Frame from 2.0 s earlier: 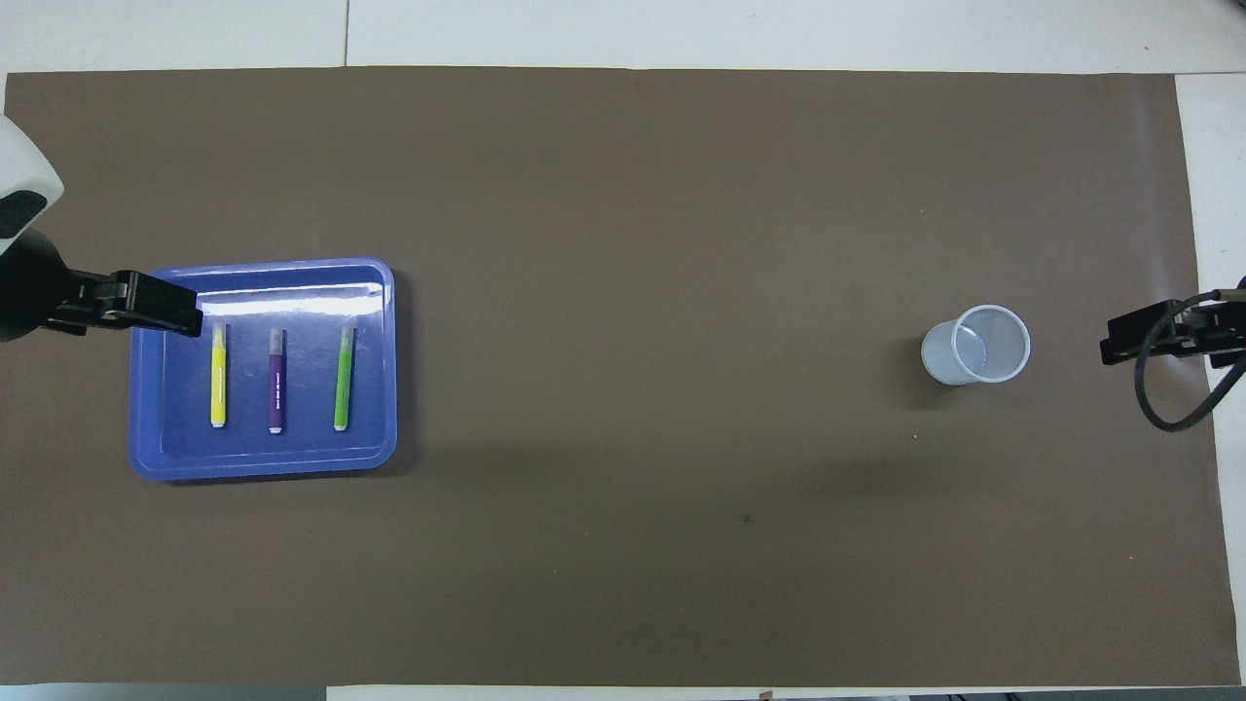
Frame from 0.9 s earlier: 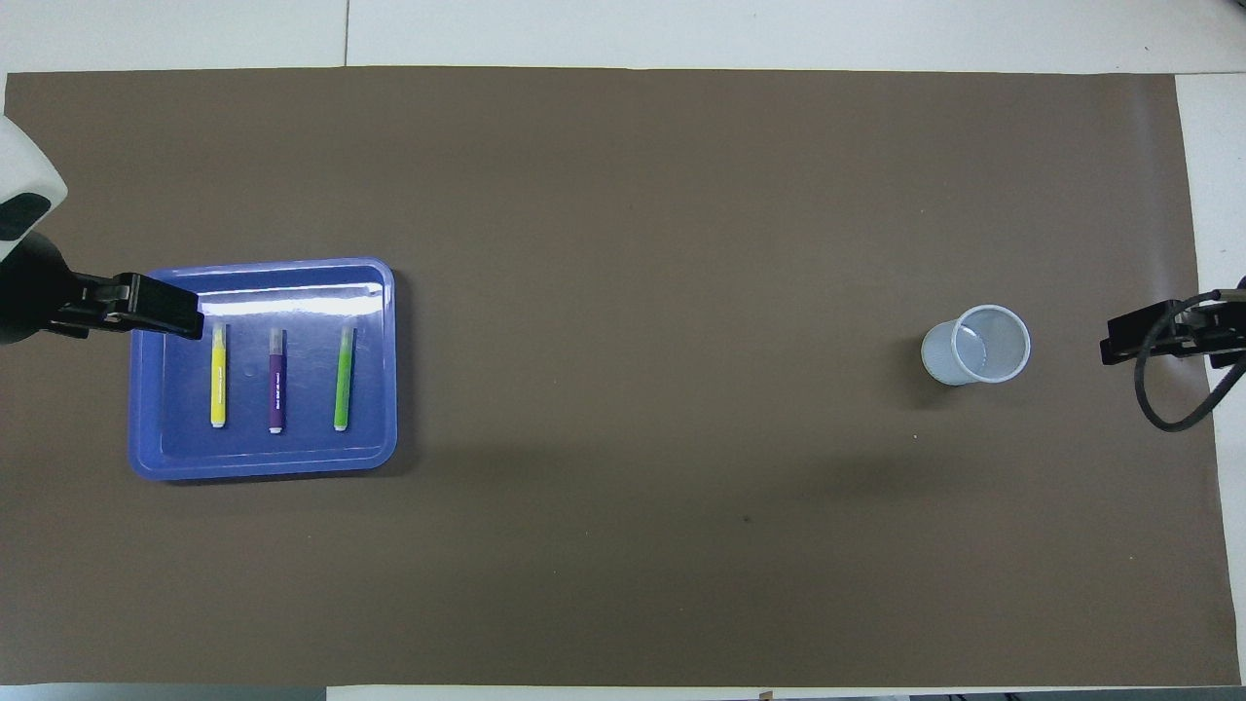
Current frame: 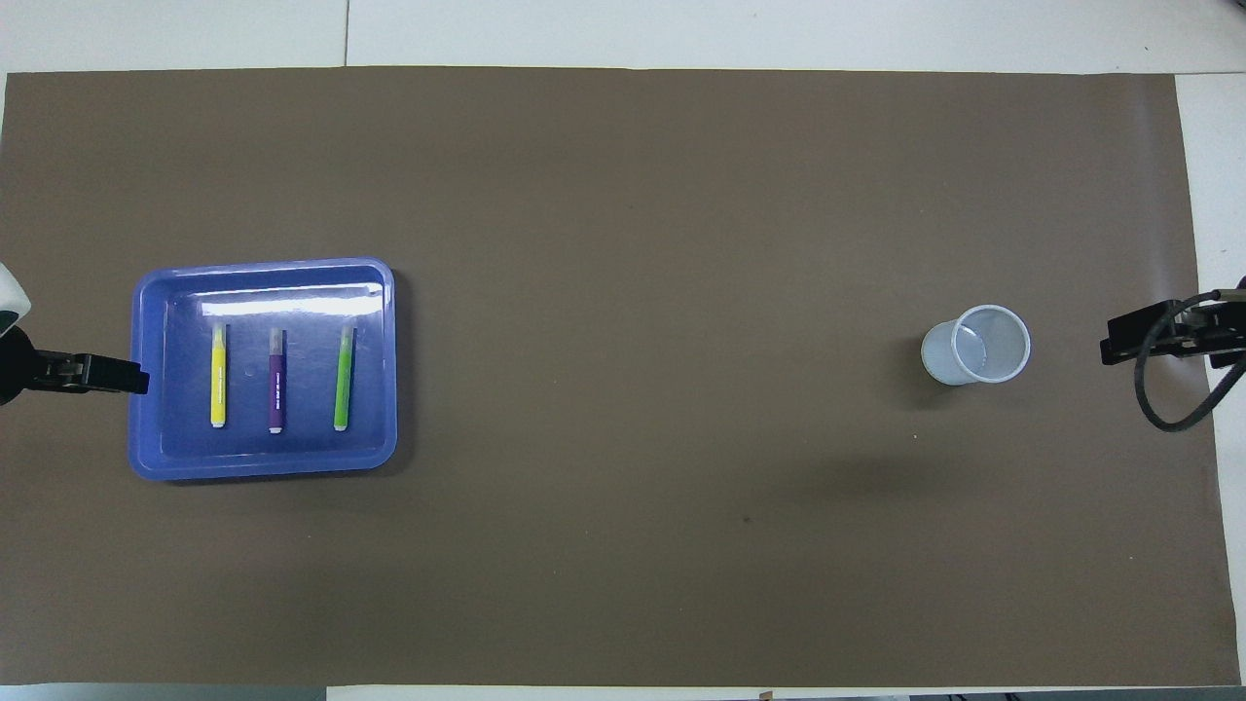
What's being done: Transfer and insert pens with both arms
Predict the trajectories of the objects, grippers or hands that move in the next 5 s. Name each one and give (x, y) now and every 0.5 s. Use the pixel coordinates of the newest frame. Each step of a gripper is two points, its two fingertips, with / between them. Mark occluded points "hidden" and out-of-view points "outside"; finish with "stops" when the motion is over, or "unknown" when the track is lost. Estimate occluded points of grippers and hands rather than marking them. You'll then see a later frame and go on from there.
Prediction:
yellow pen: (218, 376) (218, 376) (218, 376) (218, 376) (218, 376) (212, 374) (207, 372) (211, 341) (248, 330) (408, 310) (564, 337)
robot's left gripper: (143, 385)/(59, 383) (190, 375)/(116, 370) (228, 372)/(161, 362) (236, 373)/(182, 365) (239, 375)/(193, 368) (225, 369)/(205, 366) (215, 365)/(203, 364) (215, 324)/(201, 325) (305, 295)/(293, 305) (418, 291)/(411, 309) (578, 334)/(578, 352)

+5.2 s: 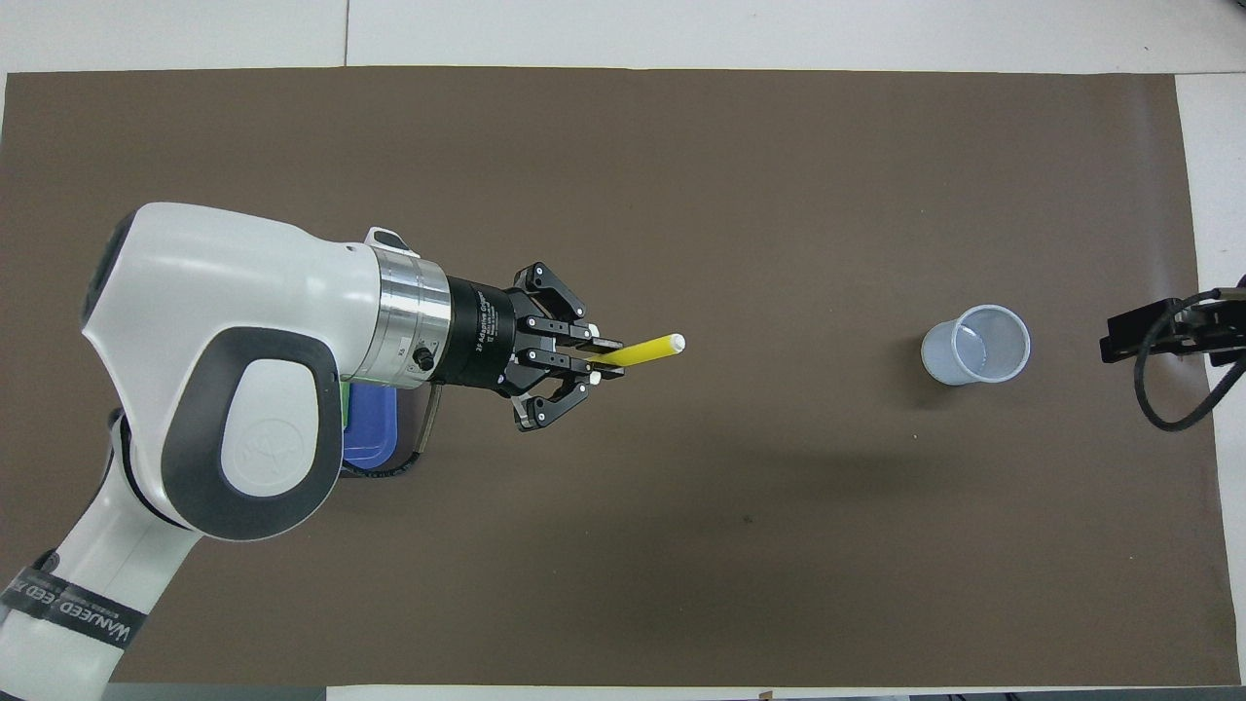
yellow pen: (625, 356) (654, 363) (669, 361) (674, 363) (675, 361) (674, 358) (682, 359) (707, 361) (768, 361) (968, 356) (1012, 348)
robot's left gripper: (615, 352)/(616, 370) (648, 363)/(651, 381) (658, 351)/(662, 368) (666, 360)/(669, 378) (664, 354)/(668, 372) (663, 349)/(667, 366) (667, 349)/(672, 367) (669, 344)/(675, 367) (633, 293)/(662, 387) (521, 305)/(527, 397) (406, 331)/(369, 412)
robot's right gripper: (1213, 356)/(1111, 353) (1038, 343)/(957, 347) (894, 345)/(828, 334) (784, 349)/(710, 327) (740, 354)/(677, 331) (729, 351)/(683, 334) (720, 347)/(690, 336) (714, 343)/(700, 337) (812, 346)/(798, 344) (1018, 339)/(1003, 341) (1049, 330)/(1034, 334)

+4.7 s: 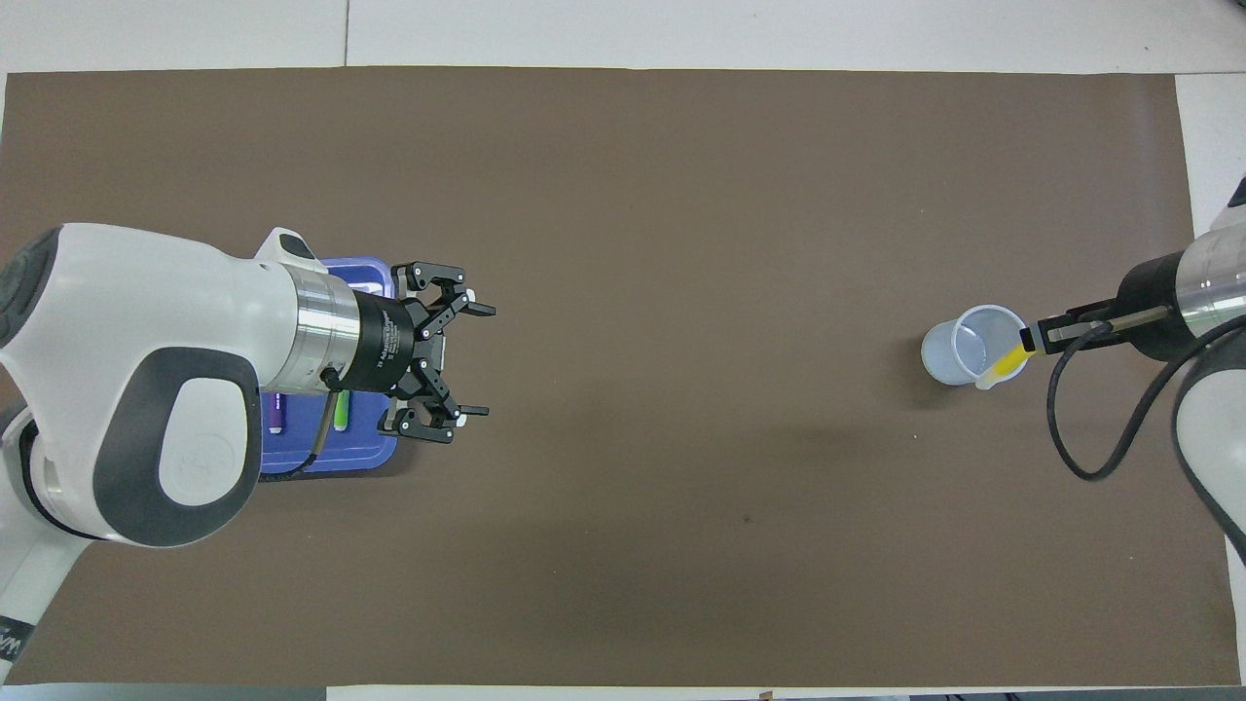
yellow pen: (1014, 358) (1011, 344) (1002, 336) (984, 334) (975, 333) (975, 333) hidden hidden hidden hidden hidden
purple pen: (276, 380) (276, 380) (276, 380) (276, 380) (276, 380) (274, 380) (261, 379) (254, 369) (411, 337) (564, 331) (611, 338)
robot's left gripper: (489, 316)/(484, 406) (374, 336)/(325, 408) (290, 352)/(213, 372) (284, 358)/(216, 352) (301, 372)/(245, 367) (287, 369)/(269, 367) (275, 369)/(264, 368) (273, 334)/(261, 340) (426, 322)/(419, 336) (559, 329)/(559, 344) (616, 330)/(620, 346)
robot's right gripper: (1046, 339)/(1030, 342) (1041, 321)/(1026, 326) (1023, 313)/(1009, 318) (1010, 336)/(984, 346) (1036, 325)/(967, 352) (973, 331)/(906, 344) (892, 358)/(827, 342) (841, 369)/(786, 342) (806, 373)/(753, 342) (756, 352)/(702, 315) (702, 356)/(646, 326)

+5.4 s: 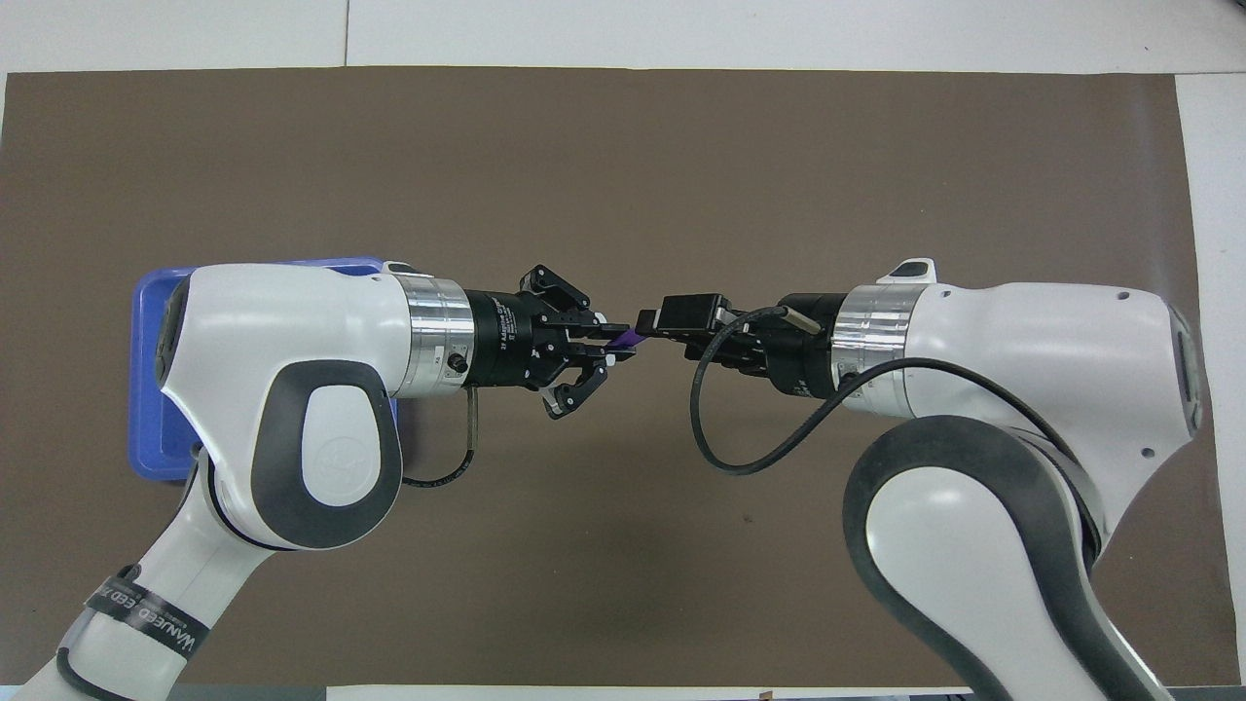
purple pen: (625, 341) (631, 343) (636, 346) (666, 354) (818, 357) (1004, 336) (1004, 329) (985, 330) (975, 331) (975, 331) hidden
robot's left gripper: (624, 335)/(627, 350) (627, 337)/(631, 353) (632, 341)/(636, 357) (631, 339)/(635, 358) (565, 303)/(574, 382) (443, 326)/(408, 404) (350, 358)/(277, 386) (356, 394)/(291, 388) (363, 391)/(309, 385) (359, 382)/(319, 377) (347, 377)/(335, 376)
robot's right gripper: (691, 348)/(647, 326) (677, 342)/(642, 324) (667, 336)/(652, 328) (667, 337)/(655, 331) (819, 363)/(805, 364) (1043, 321)/(1029, 330) (1006, 306)/(993, 315) (1017, 313)/(979, 337) (1038, 311)/(974, 343) (998, 332)/(945, 334) (903, 358)/(852, 333)

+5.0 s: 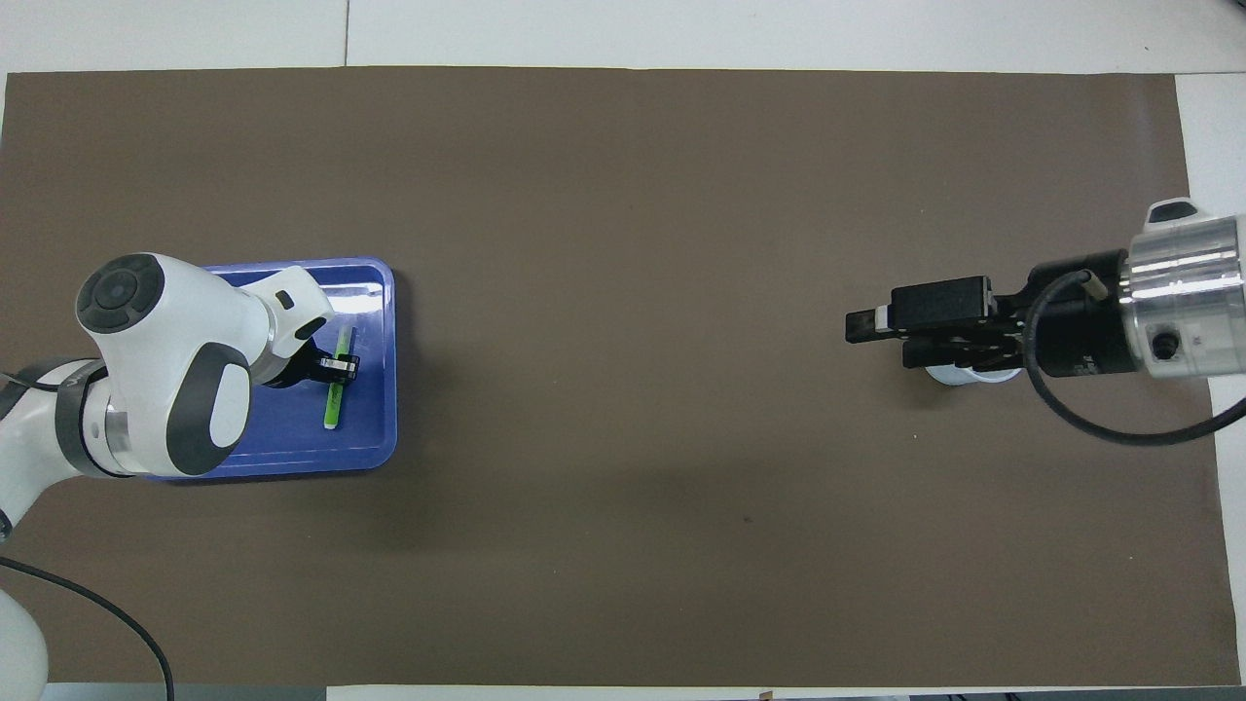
green pen: (339, 378) (330, 368) (314, 353) (425, 334) (540, 315) (611, 329) (636, 338) (644, 341) (643, 340) (638, 339) (720, 354)
robot's left gripper: (347, 377)/(335, 376) (338, 368)/(326, 367) (322, 340)/(310, 344) (420, 312)/(412, 326) (551, 304)/(550, 320) (621, 331)/(623, 348) (639, 335)/(642, 352) (639, 336)/(642, 353) (634, 330)/(637, 347) (632, 313)/(640, 354) (595, 291)/(606, 384)
robot's right gripper: (905, 357)/(853, 332) (875, 357)/(829, 315) (843, 364)/(793, 325) (829, 365)/(777, 327) (761, 359)/(703, 324) (733, 346)/(672, 313) (695, 341)/(636, 314) (686, 335)/(642, 315) (674, 325)/(661, 319) (674, 326)/(661, 320) (801, 354)/(785, 355)

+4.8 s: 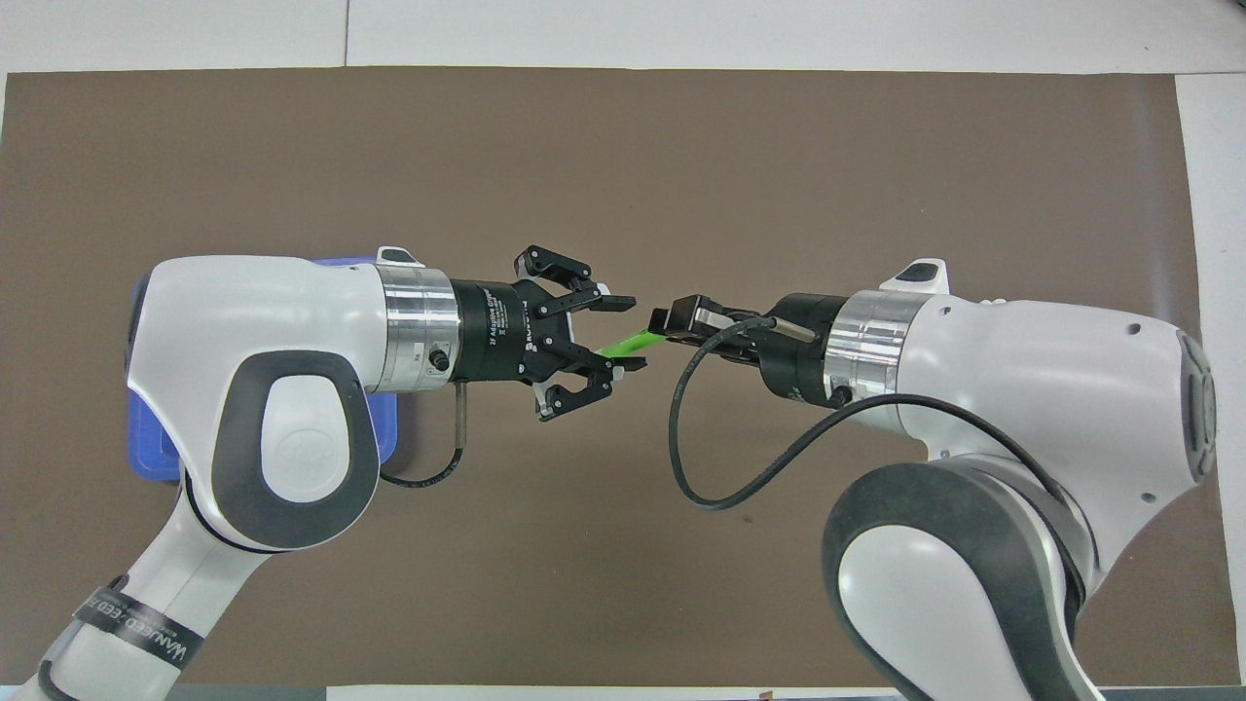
green pen: (637, 343) (837, 370) (942, 351) (989, 324) (980, 338) stops
robot's left gripper: (614, 287)/(631, 372) (556, 301)/(559, 392) (461, 309)/(430, 392) (341, 318)/(270, 376) (228, 344)/(122, 364) (188, 383)/(81, 381) (208, 331)/(100, 324) (224, 331)/(115, 321) (210, 325)/(101, 319) (205, 316)/(96, 310) (203, 316)/(95, 311)
robot's right gripper: (711, 352)/(696, 349) (898, 344)/(882, 349) (1031, 291)/(1015, 301) (1007, 291)/(993, 301) (995, 315)/(973, 329) (1114, 280)/(1035, 325) outside/(1184, 350) outside/(1187, 344) outside/(1139, 372) outside/(1143, 372) outside/(1159, 370)

